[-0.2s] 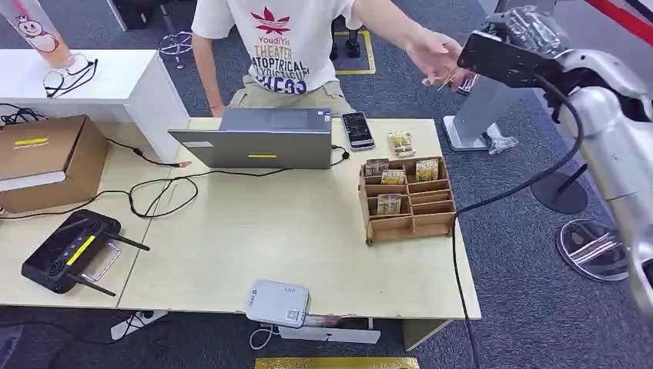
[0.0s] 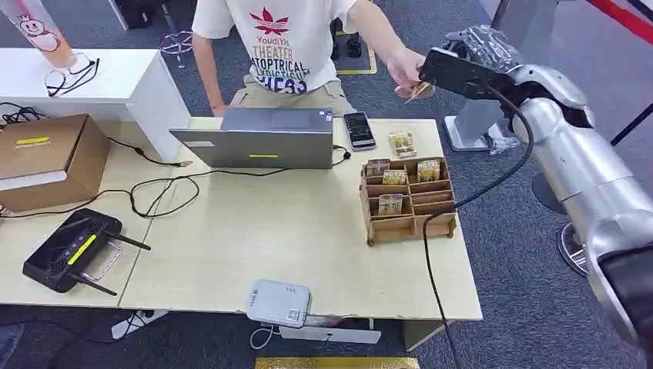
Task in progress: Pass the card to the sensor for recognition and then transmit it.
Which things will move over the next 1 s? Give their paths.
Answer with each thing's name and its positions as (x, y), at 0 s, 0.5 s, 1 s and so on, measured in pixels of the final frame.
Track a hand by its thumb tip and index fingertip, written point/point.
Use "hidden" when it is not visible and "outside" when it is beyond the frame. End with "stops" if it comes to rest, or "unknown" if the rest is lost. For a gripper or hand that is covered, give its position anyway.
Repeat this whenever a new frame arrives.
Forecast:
small yellow card packet: (418, 91) (397, 103) hidden
human hand on the right: (417, 85)/(426, 94) (392, 97)/(403, 103) (367, 96)/(377, 104)
plastic-wrapped robot hand: (437, 67)/(447, 44) (408, 78)/(417, 57) (373, 96)/(375, 75)

